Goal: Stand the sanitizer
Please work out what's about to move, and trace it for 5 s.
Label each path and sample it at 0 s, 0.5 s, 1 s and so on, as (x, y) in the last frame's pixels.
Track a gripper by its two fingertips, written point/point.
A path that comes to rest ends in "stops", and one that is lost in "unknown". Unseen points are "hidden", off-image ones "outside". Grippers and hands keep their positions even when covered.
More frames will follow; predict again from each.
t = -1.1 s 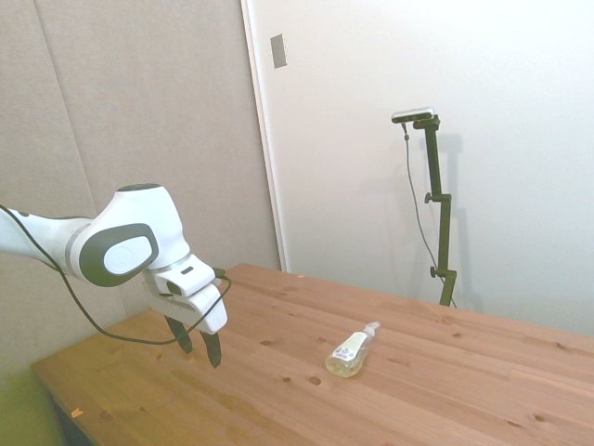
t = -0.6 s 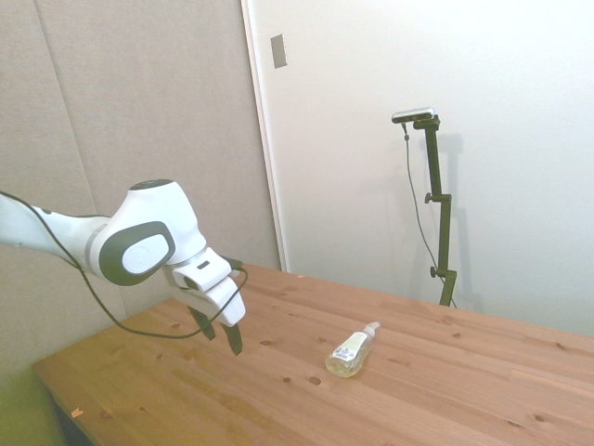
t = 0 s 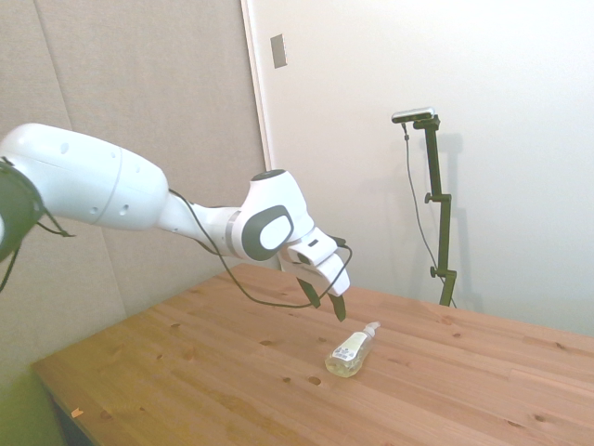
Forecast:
clear sanitizer pump bottle: (351, 353) (351, 353) (351, 353) (351, 353) (349, 350) (344, 344) (339, 334) (334, 315) (331, 312) (329, 305) (326, 310)
gripper: (341, 316)/(320, 304) (368, 313)/(347, 302) (377, 330)/(356, 318) (382, 338)/(361, 324) (383, 339)/(364, 326) (378, 336)/(368, 330) (373, 309)/(370, 307) (349, 281)/(347, 280) (343, 276)/(341, 274) (333, 275)/(332, 273) (331, 277)/(330, 276)

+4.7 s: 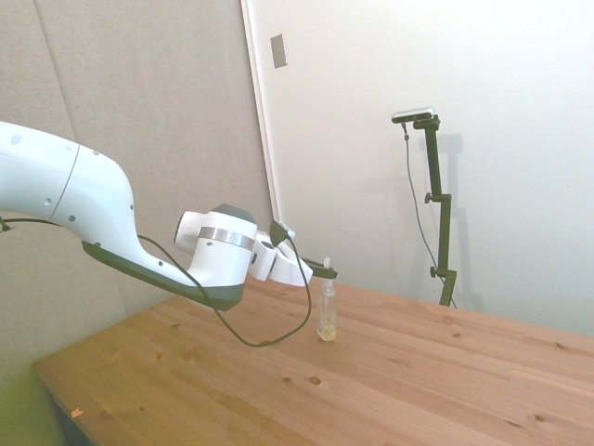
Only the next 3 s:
clear sanitizer pump bottle: (328, 307) (325, 312) (322, 314) (320, 316) stops
gripper: (332, 273)/(330, 272) (331, 278)/(329, 277) (329, 281)/(327, 279) (328, 292)/(321, 286) (324, 315)/(309, 299) (300, 327)/(283, 312) (286, 337)/(263, 325)

